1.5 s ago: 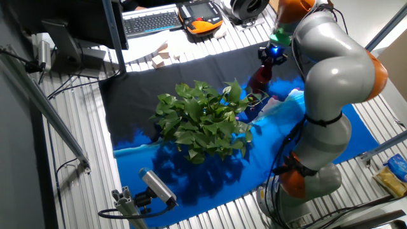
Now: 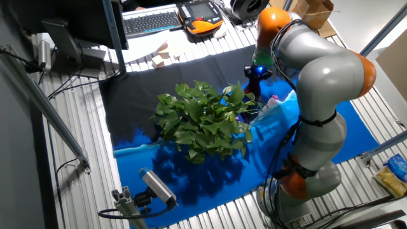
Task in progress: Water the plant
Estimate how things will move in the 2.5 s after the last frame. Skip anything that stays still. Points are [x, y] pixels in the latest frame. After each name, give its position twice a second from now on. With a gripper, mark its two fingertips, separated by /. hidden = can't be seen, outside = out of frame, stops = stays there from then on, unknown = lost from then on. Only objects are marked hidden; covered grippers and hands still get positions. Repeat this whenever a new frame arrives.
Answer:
gripper: [250, 80]/[257, 81] [250, 82]/[256, 83] [251, 79]/[257, 80] [249, 79]/[258, 81] [251, 72]/[263, 74] [256, 74]/[262, 74]

